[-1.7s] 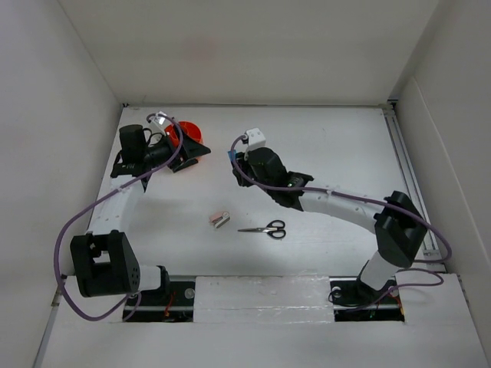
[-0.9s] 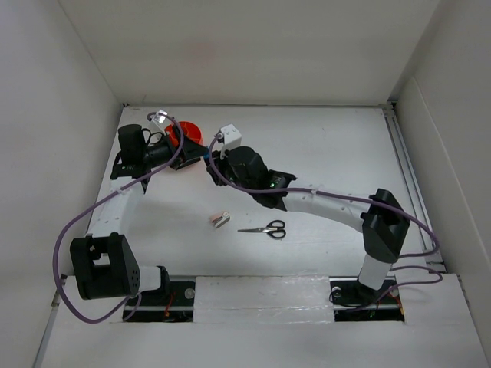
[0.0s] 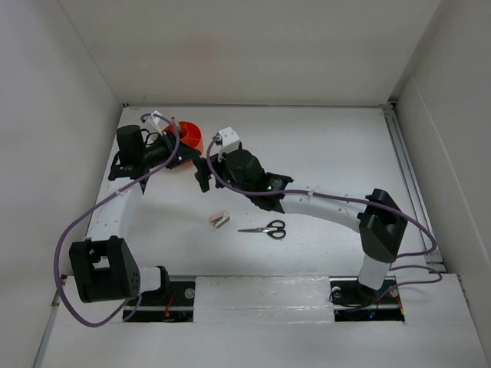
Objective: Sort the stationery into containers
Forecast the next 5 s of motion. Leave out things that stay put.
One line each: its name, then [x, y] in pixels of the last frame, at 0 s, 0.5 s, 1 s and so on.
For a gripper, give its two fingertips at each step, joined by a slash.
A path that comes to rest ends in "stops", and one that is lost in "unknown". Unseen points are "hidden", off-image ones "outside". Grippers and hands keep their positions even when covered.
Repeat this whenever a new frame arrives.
blue-capped black highlighter: hidden [152, 120] [154, 127] [158, 136] [163, 141] stops
robot's left gripper: [198, 153]/[199, 152] [150, 116]/[152, 114] [143, 123]/[145, 121] [150, 129]/[152, 127] [157, 133]/[159, 131] [145, 131]/[162, 112] [122, 130]/[144, 108] [121, 170]/[144, 151] [130, 178]/[151, 159] [143, 175]/[166, 160] [148, 175]/[171, 161]
robot's right gripper: [196, 173]/[220, 161] [237, 197]/[261, 186] [252, 206]/[275, 194] [252, 207]/[275, 195] [254, 207]/[277, 196] [254, 207]/[277, 196] [256, 212]/[281, 202] [266, 222]/[291, 211] [280, 229]/[298, 225] [287, 232]/[299, 231] [280, 229]/[292, 227]

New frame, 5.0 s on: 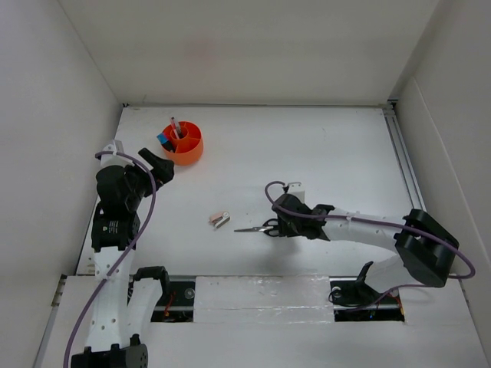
black-handled scissors: [260, 228] [260, 228] [261, 229] [260, 231] [262, 229] [252, 210] [228, 201] [203, 199] [195, 198] stops
robot's left gripper: [148, 175]/[171, 161] [149, 175]/[172, 161] [150, 174]/[173, 161] [150, 174]/[173, 162] [160, 171]/[183, 162] [182, 176]/[201, 173] [186, 176]/[204, 175] [188, 176]/[204, 176] [193, 176]/[205, 177] [198, 177]/[203, 178] [201, 178]/[202, 179]
robot's right gripper: [280, 229]/[291, 227] [275, 229]/[286, 227] [276, 233]/[286, 232] [279, 229]/[281, 228] [283, 226]/[283, 226] [277, 199]/[277, 199] [246, 183]/[246, 183] [215, 177]/[215, 177] [204, 172]/[204, 172] [202, 172]/[202, 172] [200, 171]/[200, 171]

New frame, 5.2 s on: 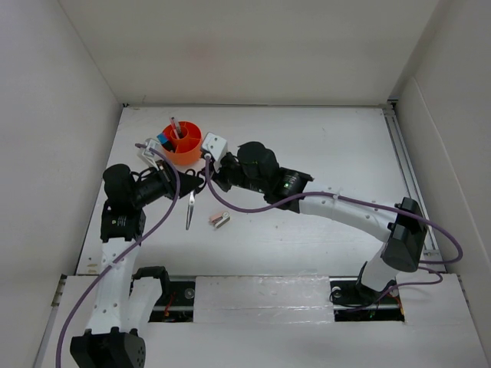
black-handled scissors: [192, 195] [185, 178] [205, 106] [204, 98] hidden hidden hidden hidden hidden [186, 120] [186, 120]
robot's left gripper: [202, 178]/[203, 178] [190, 164]/[191, 164] [192, 75]/[193, 74] [181, 78]/[182, 77] [178, 94]/[179, 93] [177, 96]/[178, 95] [175, 102]/[176, 101] [178, 108]/[180, 107] [182, 113]/[183, 112] [186, 114]/[189, 112] [184, 113]/[197, 106]
robot's right gripper: [200, 172]/[200, 171] [212, 169]/[236, 147] [250, 185]/[276, 171] [254, 209]/[278, 197] [252, 227]/[273, 214] [249, 232]/[270, 217] [249, 235]/[269, 220] [249, 235]/[269, 220] [250, 236]/[270, 222] stops

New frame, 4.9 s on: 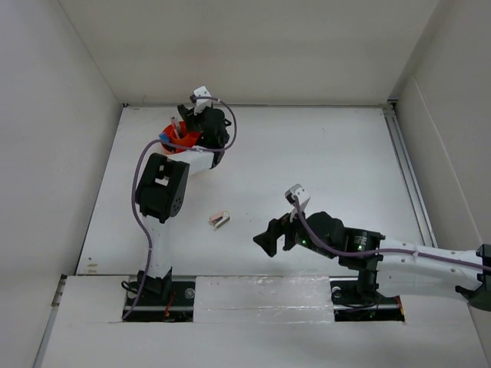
robot's left gripper: [183, 114]/[195, 108] [181, 75]/[210, 61] [158, 143]/[187, 127] [157, 189]/[185, 176] [143, 190]/[170, 173] [143, 190]/[169, 172] [146, 187]/[172, 171] [147, 187]/[174, 172] [146, 186]/[173, 171] [147, 186]/[174, 172] [191, 182]/[216, 182]
robot's right gripper: [253, 237]/[273, 222] [255, 231]/[278, 220] [238, 227]/[263, 214] [222, 232]/[238, 209] [222, 224]/[226, 202] [223, 223]/[224, 202] [222, 227]/[224, 207] [220, 222]/[221, 211] [217, 223]/[219, 214] [222, 229]/[225, 221] [224, 227]/[227, 215]

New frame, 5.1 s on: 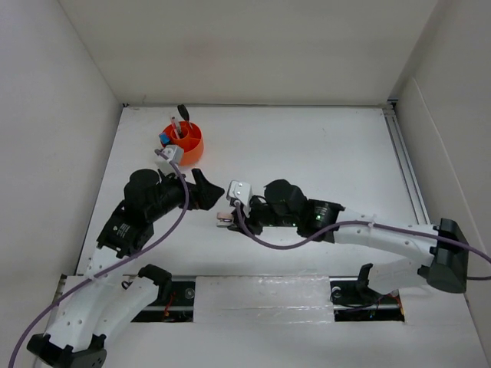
small pink stapler: [226, 219] [236, 240] [243, 236] [238, 233] hidden hidden hidden [232, 208] [231, 192] [214, 172] hidden
robot's left gripper: [199, 186]/[223, 189] [227, 206]/[239, 217] [235, 226]/[240, 235] [238, 222]/[242, 230] [240, 222]/[243, 227] [241, 218]/[242, 220] [241, 216]/[242, 217] [241, 212]/[242, 213] [232, 192]/[236, 192] [199, 155]/[204, 152] [184, 139]/[187, 134]
robot's right gripper: [227, 228]/[230, 216] [238, 247]/[240, 234] [247, 242]/[250, 229] [244, 241]/[247, 228] [237, 230]/[242, 217] [235, 226]/[241, 214] [236, 223]/[242, 211] [236, 223]/[246, 205] [241, 224]/[261, 197] [253, 215]/[279, 192] [248, 220]/[274, 199]

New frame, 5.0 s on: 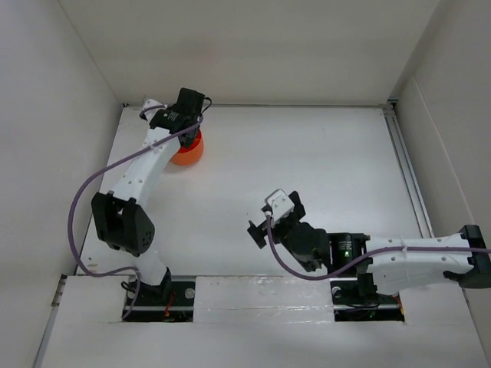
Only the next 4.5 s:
robot's left gripper: [185, 138]/[188, 133] [181, 143]/[182, 138] [184, 142]/[184, 137] [183, 147]/[183, 141] [184, 147]/[184, 142] [183, 145]/[183, 139] [184, 143]/[184, 136] [181, 134]/[182, 120] [126, 159]/[142, 133] [98, 212]/[120, 196]
robot's right gripper: [249, 219]/[275, 198] [251, 223]/[277, 201] [255, 226]/[280, 203] [258, 227]/[282, 203] [257, 228]/[281, 204] [257, 231]/[280, 207] [257, 233]/[280, 208] [259, 231]/[283, 207] [298, 203]/[328, 193] [338, 206]/[365, 200]

